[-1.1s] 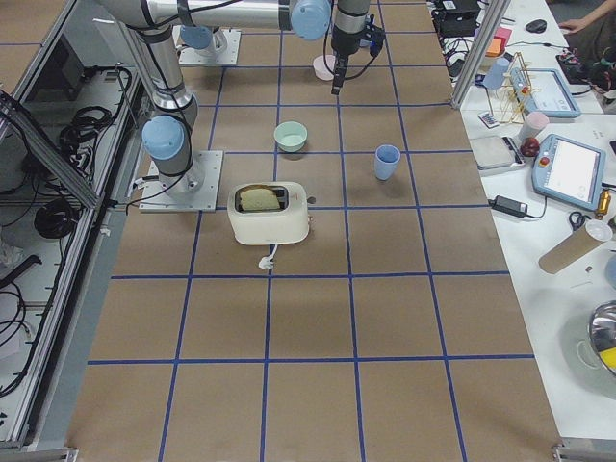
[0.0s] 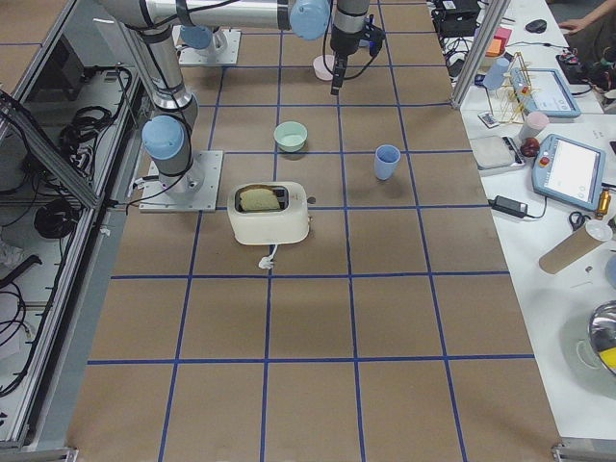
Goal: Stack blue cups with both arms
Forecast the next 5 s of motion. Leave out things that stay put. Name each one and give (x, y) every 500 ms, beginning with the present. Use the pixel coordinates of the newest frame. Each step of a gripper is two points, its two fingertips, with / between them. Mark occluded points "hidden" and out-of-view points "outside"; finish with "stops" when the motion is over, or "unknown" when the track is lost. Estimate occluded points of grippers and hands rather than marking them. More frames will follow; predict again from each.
blue cup: (387, 162) (387, 162) (387, 162) (386, 163) (385, 165) (383, 164) (378, 149) (373, 132) (359, 111) (338, 87) (323, 70)
blue cup: (369, 31) hidden hidden hidden (369, 31) (359, 44) (341, 64) (322, 85) (313, 94) stops
left gripper: outside outside outside outside (372, 32)/(372, 28) (363, 46)/(364, 42) (348, 63)/(348, 60) (331, 81)/(330, 78) outside outside outside
right gripper: (334, 94)/(335, 90) (365, 116)/(366, 111) (387, 136)/(388, 132) (385, 156)/(387, 150) (383, 175)/(385, 169) (381, 173)/(383, 169) (377, 157)/(379, 152) (373, 138)/(374, 132) (358, 115)/(359, 110) (336, 90)/(336, 84) (319, 72)/(320, 67)

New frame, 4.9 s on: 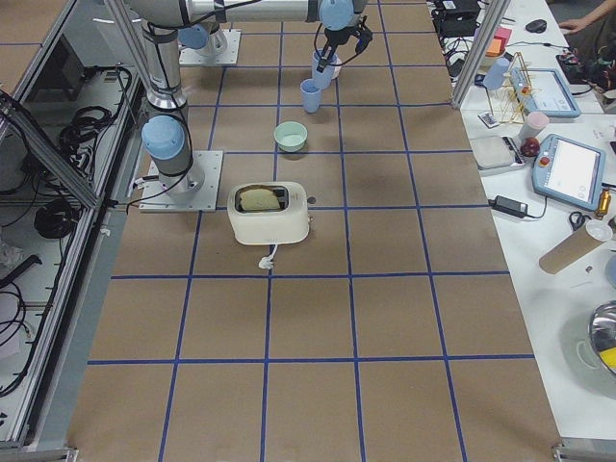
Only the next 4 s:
blue cup: (323, 70) (321, 70) (319, 72) (315, 77) (311, 82) stops
right gripper: (320, 71)/(321, 66) (317, 72)/(318, 68) (314, 74)/(315, 69) (312, 76)/(313, 71) (309, 79)/(311, 74) (315, 80)/(317, 74) (332, 79)/(332, 73) stops

